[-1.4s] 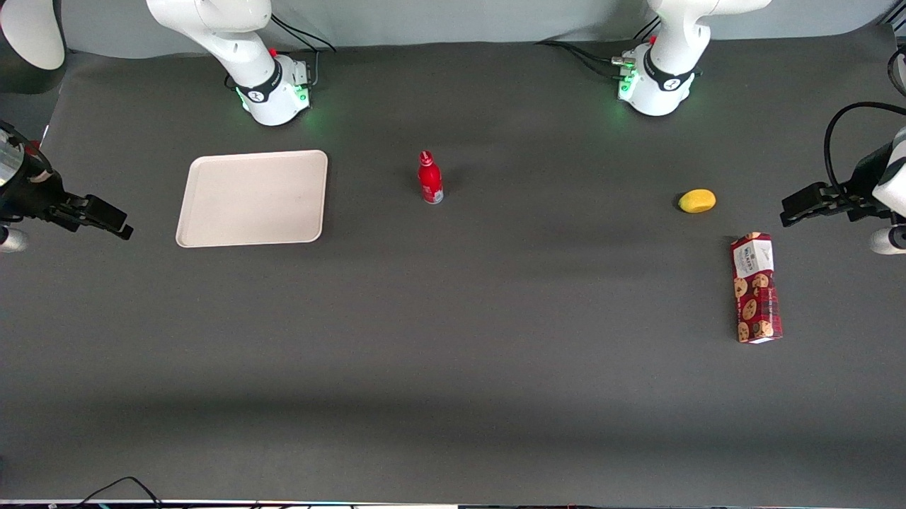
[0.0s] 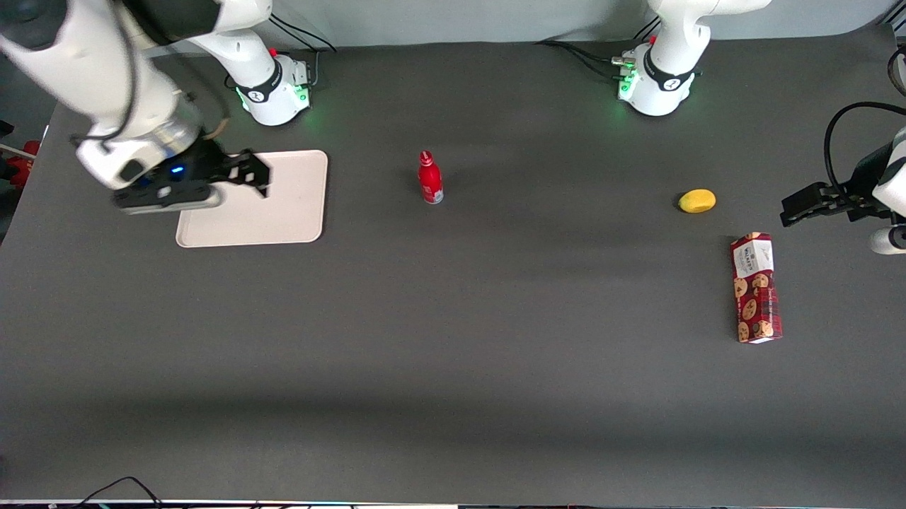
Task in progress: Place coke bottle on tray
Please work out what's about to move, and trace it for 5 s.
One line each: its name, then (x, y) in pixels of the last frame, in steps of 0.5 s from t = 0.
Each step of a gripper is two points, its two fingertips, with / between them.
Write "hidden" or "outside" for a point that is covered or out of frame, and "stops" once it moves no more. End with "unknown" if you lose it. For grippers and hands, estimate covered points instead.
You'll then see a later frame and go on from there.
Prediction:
red coke bottle: (430, 178) (430, 178) (430, 178) (430, 178) (430, 178) (430, 178) (430, 178) (430, 178) (429, 184) (344, 196) (228, 226)
gripper: (211, 199)/(264, 194) (345, 135)/(394, 124) (408, 141)/(452, 133) (413, 150)/(452, 140) (408, 162)/(444, 152) (406, 165)/(443, 155) (413, 170)/(447, 161) (420, 173)/(443, 167) (419, 178)/(437, 174) (330, 185)/(354, 180) (213, 222)/(235, 217)

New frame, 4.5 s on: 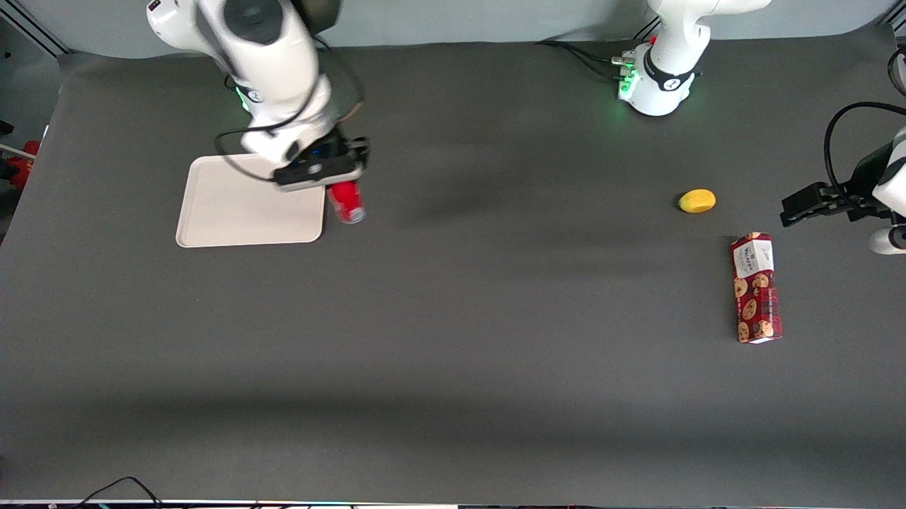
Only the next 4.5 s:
red coke bottle: (343, 197) (227, 226) (194, 222) (167, 219) stops
gripper: (328, 186)/(352, 181) (212, 223)/(234, 217) (164, 222)/(183, 217) (150, 215)/(168, 210) (153, 213)/(171, 209) (145, 211)/(174, 206) (119, 219)/(159, 210) (67, 216)/(123, 203) (62, 223)/(120, 211) (73, 217)/(129, 210)

